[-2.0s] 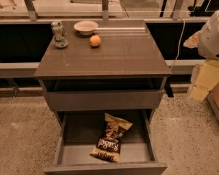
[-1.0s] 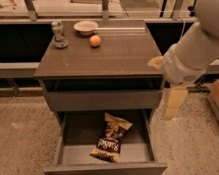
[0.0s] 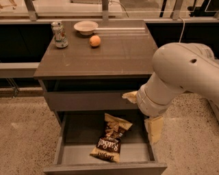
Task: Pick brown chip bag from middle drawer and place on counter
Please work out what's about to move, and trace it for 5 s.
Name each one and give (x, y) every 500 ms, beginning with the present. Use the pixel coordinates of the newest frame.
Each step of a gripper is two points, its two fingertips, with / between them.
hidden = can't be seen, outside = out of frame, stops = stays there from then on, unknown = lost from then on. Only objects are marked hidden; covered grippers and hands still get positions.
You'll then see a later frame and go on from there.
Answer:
robot gripper: (123, 96)/(153, 143) (113, 114)/(148, 148) (104, 132)/(143, 153) (103, 132)/(141, 152) (98, 132)/(136, 150) (89, 131)/(124, 146) (83, 130)/(116, 142) (85, 133)/(112, 143) (92, 139)/(111, 144) (95, 140)/(109, 144) (98, 141)/(107, 143)

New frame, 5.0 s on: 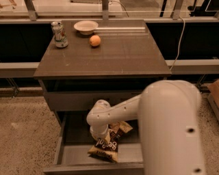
brown chip bag: (109, 138) (97, 136) (90, 135) (91, 128) (112, 116) (130, 107) (139, 96) (144, 69) (149, 41) (147, 41) (143, 38)
robot gripper: (98, 141)/(107, 143) (92, 136)/(97, 139) (87, 131)/(92, 134) (90, 127)/(95, 130) (113, 116)/(117, 119) (133, 100)/(138, 105) (142, 79)/(147, 88) (148, 50)/(154, 58) (154, 21)/(161, 29) (152, 21)/(159, 29) (146, 19)/(152, 26)

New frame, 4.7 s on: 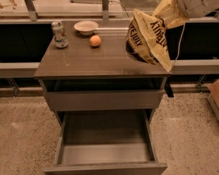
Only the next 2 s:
brown chip bag: (146, 41) (142, 36) (138, 33) (135, 32) (133, 32)
robot gripper: (151, 21)/(158, 29) (144, 18)/(150, 25) (140, 16)/(145, 23) (138, 16)/(143, 23) (137, 17)/(142, 24)

